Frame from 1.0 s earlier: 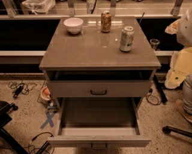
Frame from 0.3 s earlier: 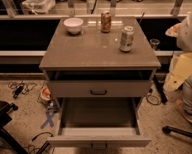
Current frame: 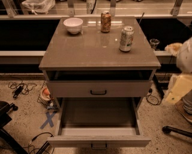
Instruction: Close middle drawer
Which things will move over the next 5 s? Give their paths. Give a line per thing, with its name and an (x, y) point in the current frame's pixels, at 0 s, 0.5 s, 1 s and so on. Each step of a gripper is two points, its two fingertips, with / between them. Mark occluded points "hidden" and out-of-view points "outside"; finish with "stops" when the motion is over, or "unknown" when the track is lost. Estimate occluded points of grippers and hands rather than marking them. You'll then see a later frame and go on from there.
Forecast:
robot gripper: (165, 49)/(165, 103) (162, 72)/(159, 120) (159, 91)/(157, 135) (159, 100)/(159, 144) (160, 103)/(158, 147) (153, 129)/(151, 152) (144, 147)/(145, 149) (136, 149)/(137, 151) (134, 148)/(135, 151) (129, 146)/(130, 149) (125, 141)/(125, 143)

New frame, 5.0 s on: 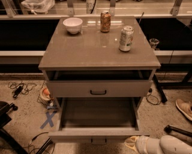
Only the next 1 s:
gray drawer with black handle: (99, 119) (99, 113) (99, 110)
robot gripper: (125, 141)/(125, 143) (124, 138)/(124, 140) (120, 127)/(120, 129)

